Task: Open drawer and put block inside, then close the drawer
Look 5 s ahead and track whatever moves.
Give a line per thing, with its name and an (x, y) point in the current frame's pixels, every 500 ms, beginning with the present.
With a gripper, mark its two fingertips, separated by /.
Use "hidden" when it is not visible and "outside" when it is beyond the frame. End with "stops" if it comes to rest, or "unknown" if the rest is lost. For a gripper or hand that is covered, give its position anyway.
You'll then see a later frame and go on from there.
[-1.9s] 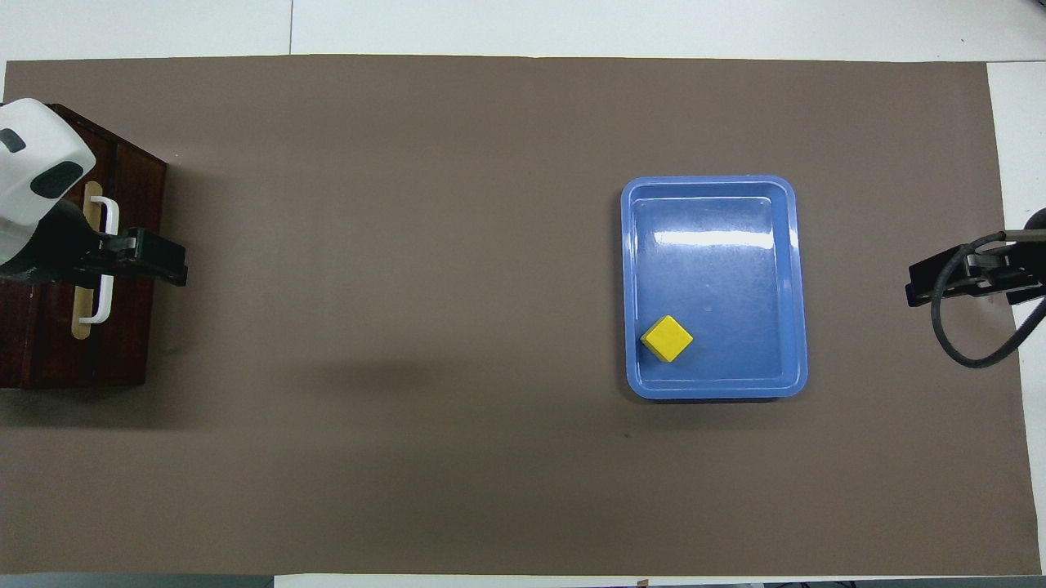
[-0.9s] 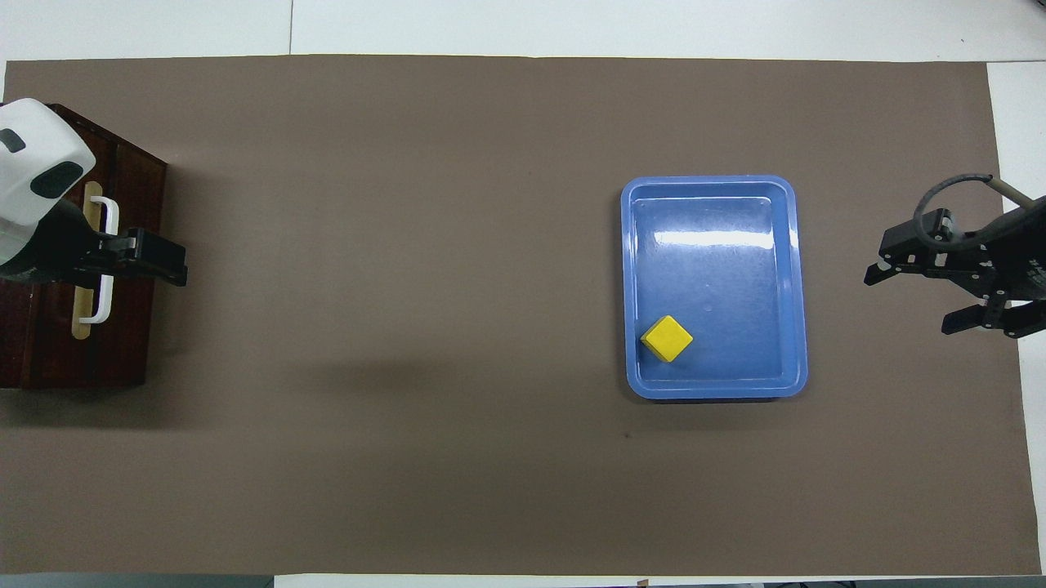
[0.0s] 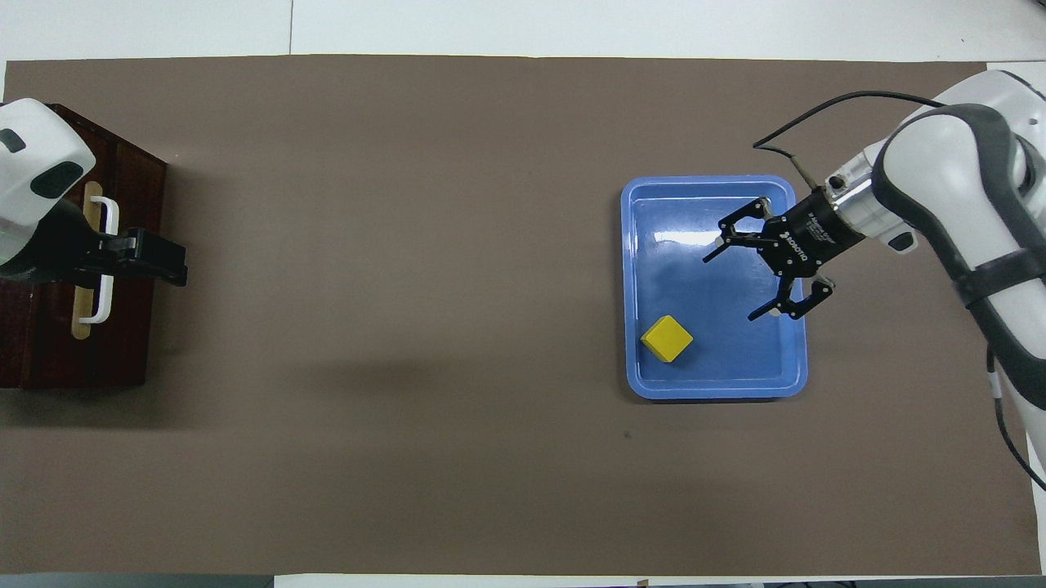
wooden drawer with white handle: (36, 255) (36, 255) (36, 255) (36, 255) (36, 255) (36, 255) (45, 255) (88, 255) (120, 256) stops
robot's left gripper: (177, 275)/(91, 278) (177, 276)/(91, 279) (173, 287)/(86, 292) (171, 257)/(83, 257) (165, 211)/(83, 202) (160, 226)/(82, 217) (177, 248)/(103, 238) (257, 252)/(188, 239) (292, 263)/(226, 248) (286, 252)/(215, 238) (296, 207)/(218, 220)
robot's right gripper: (753, 315)/(711, 262) (696, 311)/(656, 262) (686, 314)/(645, 269) (696, 325)/(653, 282) (695, 336)/(650, 294) (697, 348)/(651, 308) (700, 347)/(655, 306) (697, 345)/(655, 304) (699, 347)/(656, 306) (699, 350)/(655, 309) (695, 352)/(656, 316)

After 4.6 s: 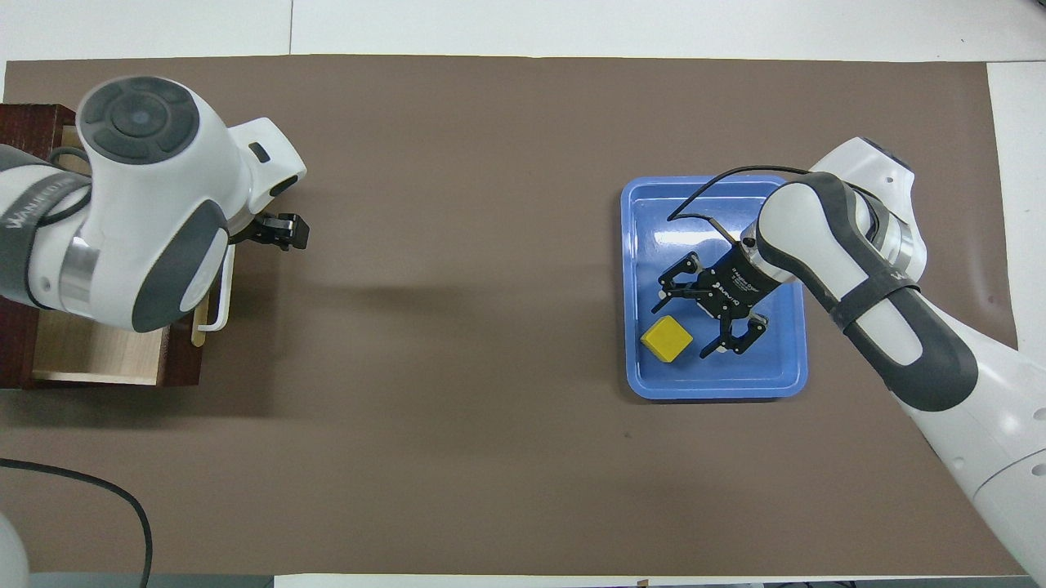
yellow block: (667, 338) (668, 341) (683, 306) (678, 258) (561, 211) (478, 217) (450, 229) stops
robot's left gripper: (282, 242)/(208, 229) (303, 201)/(227, 225) (310, 190)/(252, 242) (321, 183)/(290, 253) (333, 180)/(322, 255) (386, 168)/(391, 242) (403, 175)/(412, 248) (416, 186)/(424, 256) (428, 199)/(436, 265) (429, 206)/(434, 247) (429, 205)/(434, 247)
robot's right gripper: (699, 351)/(655, 311) (691, 351)/(658, 321) (690, 341)/(665, 317) (702, 272)/(682, 235) (566, 223)/(559, 181) (480, 245)/(477, 204) (457, 254)/(454, 213) (453, 249)/(451, 208) (451, 247)/(450, 206) (453, 247)/(451, 206) (454, 248)/(454, 198)

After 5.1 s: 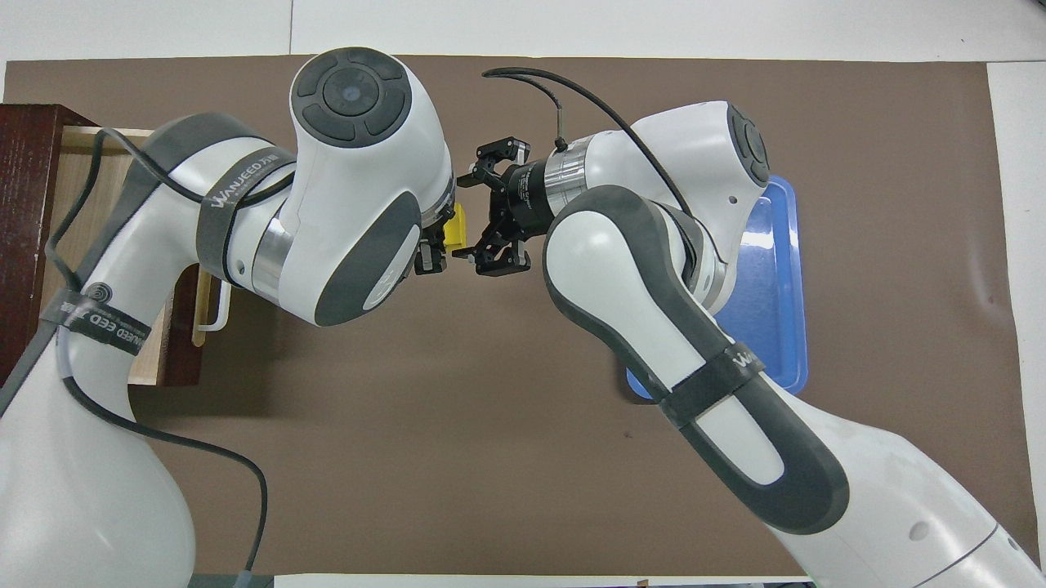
yellow block: (445, 227) (414, 228) (235, 201) (116, 200) (118, 228) (142, 247) (145, 251) (145, 252) hidden hidden hidden
wooden drawer with white handle: (124, 256) (124, 256) (124, 256) (124, 256) (124, 256) (124, 256) (124, 256) (124, 256) (124, 256) (116, 256) (77, 255)
robot's left gripper: (429, 205)/(434, 247) (403, 207)/(406, 248) (206, 172)/(202, 215) (103, 173)/(92, 217) (106, 205)/(96, 246) (126, 223)/(124, 263) (127, 224)/(127, 277) (172, 187)/(163, 261) (249, 233)/(231, 300) (195, 233)/(180, 299) (137, 227)/(121, 293)
robot's right gripper: (458, 250)/(459, 187) (566, 223)/(563, 152) (753, 237)/(710, 176) (933, 246)/(855, 227) (1026, 322)/(929, 313) (1014, 302)/(923, 296) (1035, 292)/(941, 286) (1032, 300)/(938, 294) stops

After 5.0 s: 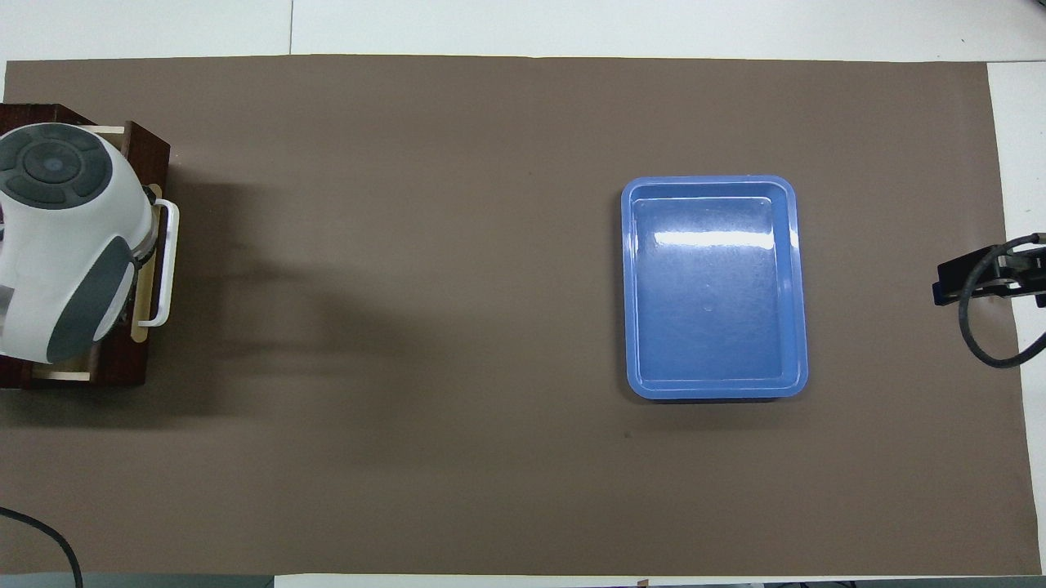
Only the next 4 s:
wooden drawer with white handle: (77, 255) (49, 255) (39, 255) stops
robot's left gripper: (137, 227)/(121, 293) (93, 224)/(75, 290) (82, 225)/(62, 291) (75, 218)/(56, 285) (134, 159)/(114, 238) (180, 205)/(107, 261) (125, 235)/(32, 251) (141, 244)/(53, 255) (150, 266)/(61, 276)

